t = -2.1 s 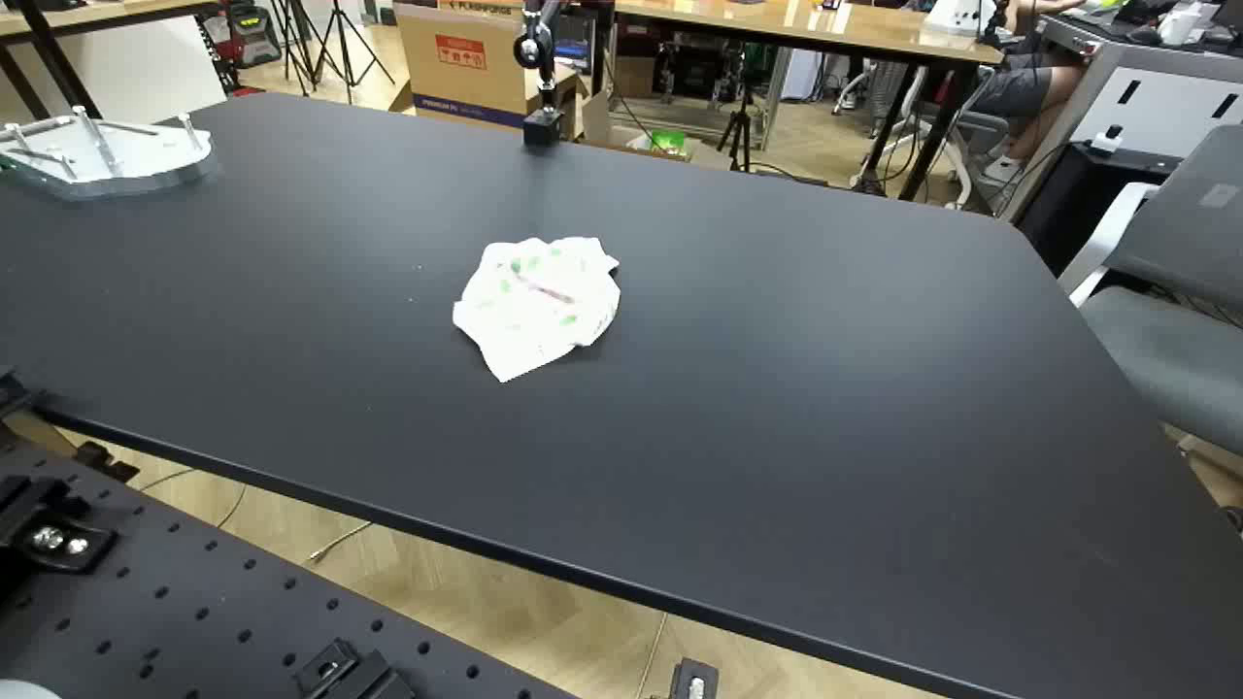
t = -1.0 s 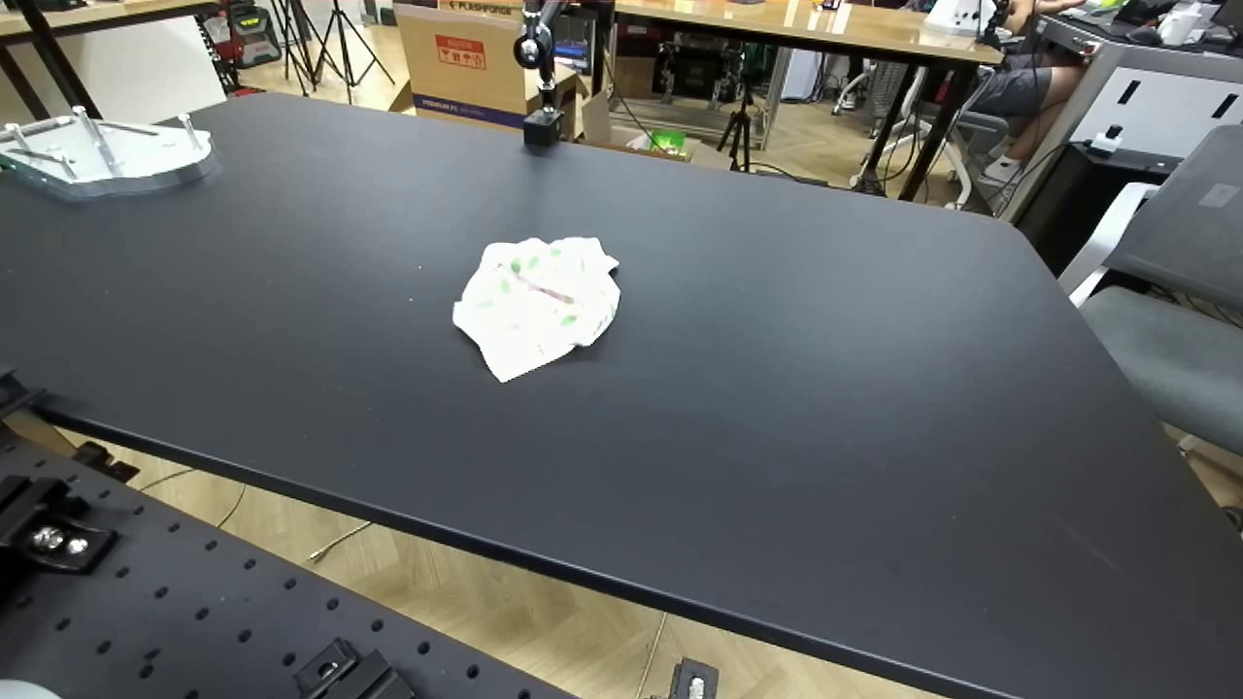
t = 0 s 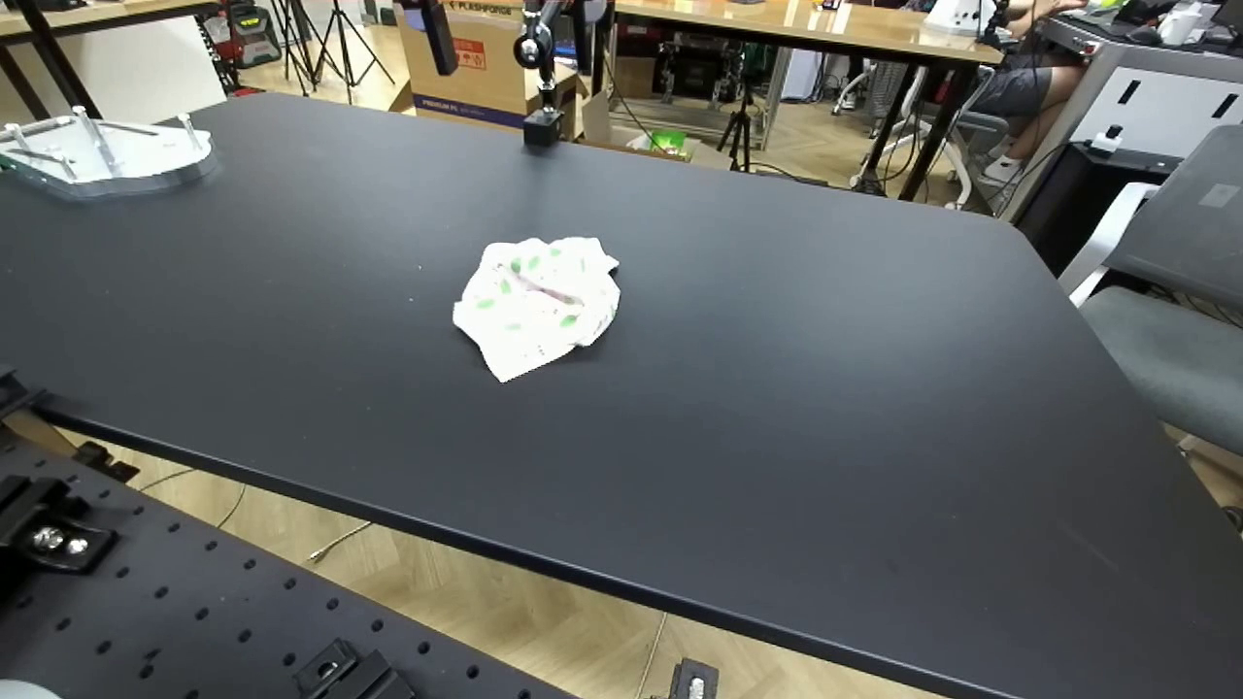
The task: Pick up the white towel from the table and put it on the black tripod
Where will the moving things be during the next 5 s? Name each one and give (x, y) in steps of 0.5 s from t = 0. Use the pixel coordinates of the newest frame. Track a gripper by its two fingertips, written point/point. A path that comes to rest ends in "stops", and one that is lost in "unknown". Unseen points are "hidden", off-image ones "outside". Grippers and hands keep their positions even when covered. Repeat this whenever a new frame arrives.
white towel with leaf pattern: (536, 303) (536, 303) (536, 303) (536, 303) (536, 303) (536, 303) (536, 305) (537, 267) (533, 160) (513, 55) hidden
gripper: (583, 65)/(457, 71) (592, 87)/(474, 102) (616, 173)/(514, 188) (633, 251)/(536, 263) (629, 296)/(536, 311) (612, 285)/(545, 299) (590, 295)/(569, 300) (583, 267)/(580, 267) (563, 110)/(560, 110) outside outside

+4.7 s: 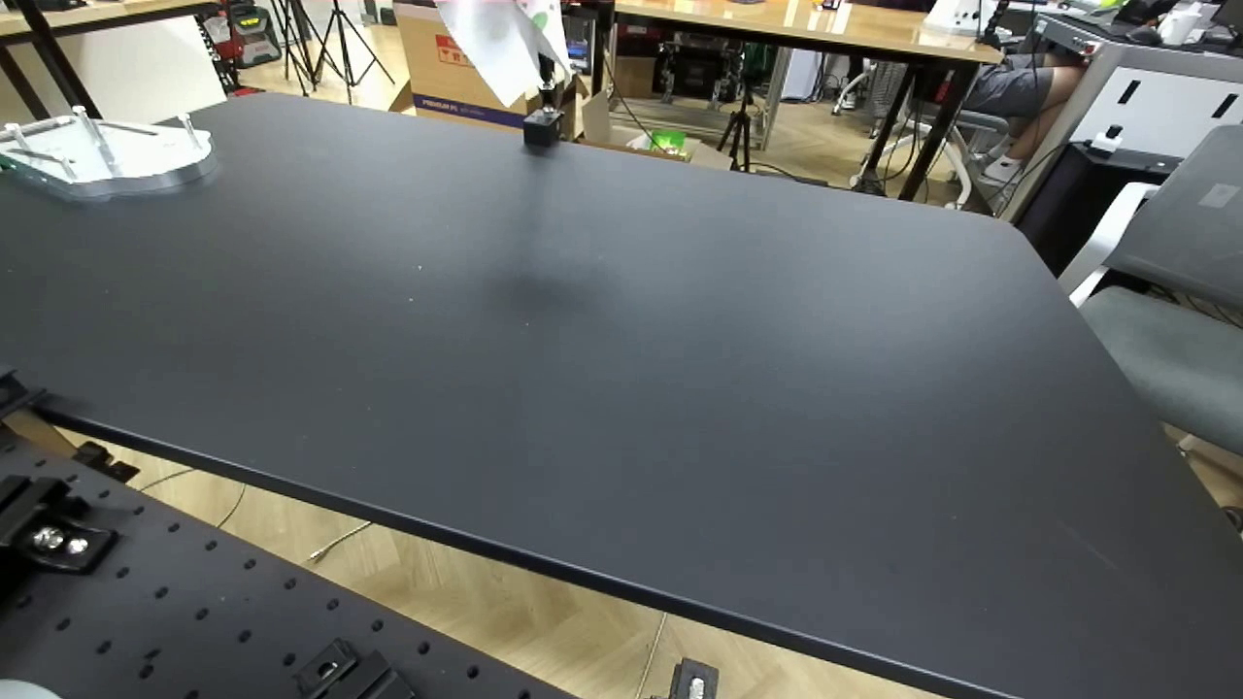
white towel with leaf pattern: (505, 19) hidden hidden (538, 8) (534, 9) (525, 12) (519, 16) (523, 25) (528, 33) stops

